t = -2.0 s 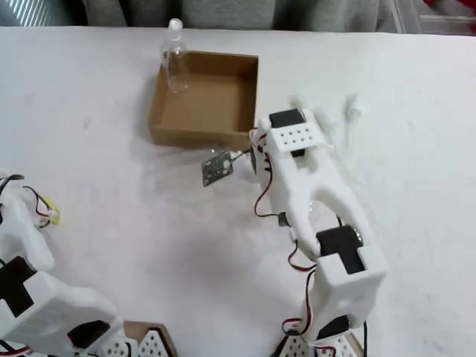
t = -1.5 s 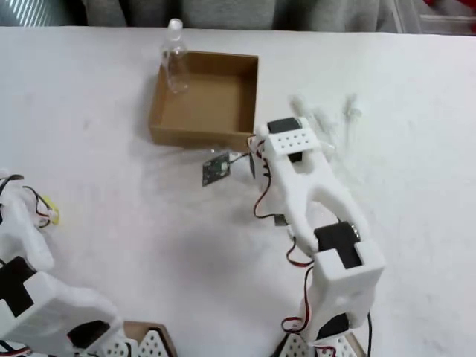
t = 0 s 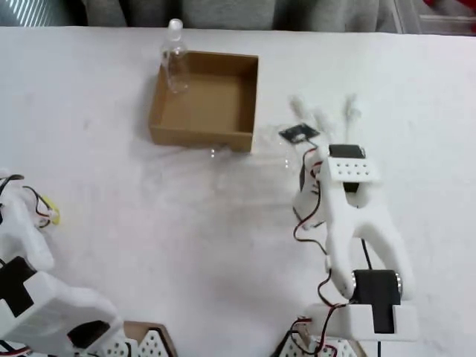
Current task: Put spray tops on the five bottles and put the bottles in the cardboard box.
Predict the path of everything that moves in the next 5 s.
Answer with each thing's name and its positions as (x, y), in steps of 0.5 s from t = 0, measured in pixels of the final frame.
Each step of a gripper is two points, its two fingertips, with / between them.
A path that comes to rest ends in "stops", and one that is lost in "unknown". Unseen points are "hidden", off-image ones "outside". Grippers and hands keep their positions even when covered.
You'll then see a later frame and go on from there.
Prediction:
right gripper: (308, 227)/(341, 213) (312, 220)/(344, 210) (306, 203)/(337, 196) (273, 187)/(303, 178) (228, 184)/(255, 170) (246, 205)/(271, 190) (283, 228)/(312, 217) (297, 230)/(330, 223) (304, 221)/(338, 213) (308, 213)/(343, 204) (303, 209)/(336, 199)

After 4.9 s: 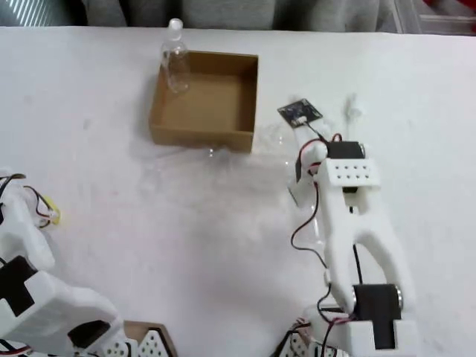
clear plastic bottle: (318, 213) (318, 213) (318, 213) (318, 213) (318, 213) (318, 213) (320, 213) (330, 213) (333, 221) (325, 213) (302, 195)
right gripper: (303, 210)/(337, 200) (299, 207)/(333, 196) (297, 209)/(330, 198) (298, 200)/(331, 190) (298, 197)/(332, 187) (297, 205)/(331, 196) (299, 207)/(333, 198) (311, 201)/(344, 197) (314, 209)/(348, 204) (308, 202)/(342, 196) (279, 186)/(314, 176)

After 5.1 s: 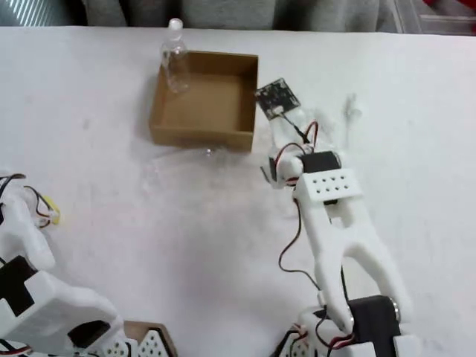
clear plastic bottle: (296, 190) (281, 173) (274, 135) (243, 136) (221, 158) (214, 164) (206, 179) (201, 187) (189, 203) (183, 210) (183, 211)
left gripper: (39, 232)/(54, 225) (39, 232)/(54, 225) (39, 232)/(54, 225) (39, 232)/(54, 225) (39, 232)/(54, 225) (37, 225)/(52, 218) (28, 190)/(44, 182) (5, 109)/(12, 100) (21, 36)/(38, 30) (36, 16)/(62, 12) (45, 28)/(73, 25)
right gripper: (272, 183)/(307, 171) (255, 165)/(290, 153) (253, 130)/(289, 118) (220, 128)/(254, 115) (199, 153)/(228, 136) (189, 160)/(218, 142) (180, 176)/(206, 156) (175, 185)/(198, 164) (163, 203)/(184, 179) (158, 212)/(178, 187) (158, 212)/(179, 187)

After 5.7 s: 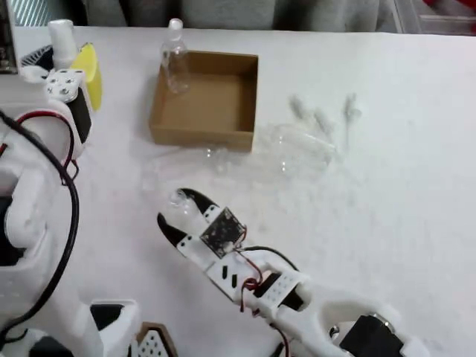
white spray top: (64, 45) (94, 56) (125, 66) (155, 77) (164, 89) (174, 102) (179, 112) (169, 104) (165, 99) (176, 112) (183, 130)
left gripper: (57, 45)/(89, 44) (87, 54)/(119, 54) (117, 62)/(148, 63) (147, 71)/(177, 73) (157, 84)/(185, 87) (167, 97)/(194, 101) (173, 106)/(199, 112) (162, 99)/(190, 104) (157, 94)/(185, 99) (170, 106)/(197, 113) (177, 125)/(202, 132)

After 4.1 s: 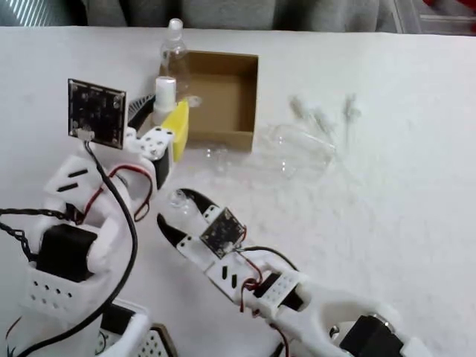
clear plastic bottle: (184, 211) (184, 211) (184, 211) (184, 211) (184, 211) (184, 210) (185, 208) (186, 205) (185, 200) (184, 195) (185, 192)
white spray top: (165, 99) (179, 115) (184, 133) (177, 150) (172, 166) (174, 175) (176, 172) (175, 168) (173, 167) (174, 164) (176, 160)
left gripper: (158, 94)/(186, 100) (173, 109)/(200, 117) (178, 129)/(203, 136) (171, 145)/(196, 151) (165, 159)/(191, 165) (167, 168)/(192, 174) (168, 167)/(194, 172) (167, 162)/(194, 169) (165, 161)/(192, 167) (165, 156)/(192, 163) (165, 152)/(193, 158)
right gripper: (159, 213)/(179, 188) (159, 213)/(179, 188) (159, 213)/(179, 188) (159, 213)/(179, 188) (159, 213)/(179, 188) (160, 212)/(180, 187) (161, 209)/(182, 185) (162, 206)/(184, 182) (161, 202)/(183, 178) (161, 198)/(183, 174) (161, 194)/(184, 170)

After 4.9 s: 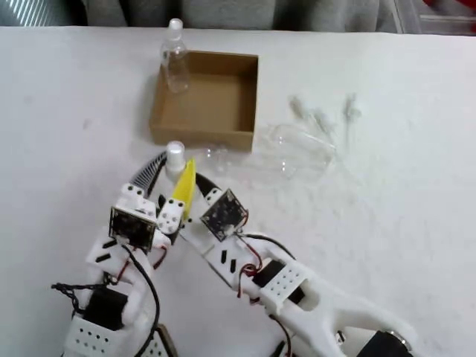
clear plastic bottle: (184, 192) (186, 190) (188, 189) (190, 187) (205, 174) (201, 158) (198, 144) (197, 129) (187, 102) (187, 100) (187, 97)
white spray top: (176, 160) (178, 158) (181, 156) (184, 155) (201, 140) (193, 133) (191, 119) (191, 102) (181, 74) stops
left gripper: (167, 152)/(193, 158) (159, 152)/(193, 161) (151, 153)/(192, 164) (143, 154)/(192, 167) (105, 166)/(155, 168) (102, 172)/(147, 169) (107, 176)/(150, 171) (111, 178)/(153, 175) (112, 173)/(153, 170) stops
right gripper: (161, 194)/(183, 170) (163, 192)/(186, 169) (166, 189)/(190, 168) (169, 187)/(193, 167) (180, 169)/(210, 150) (178, 153)/(203, 131) (176, 136)/(201, 115) (174, 119)/(202, 99) (165, 89)/(191, 71) stops

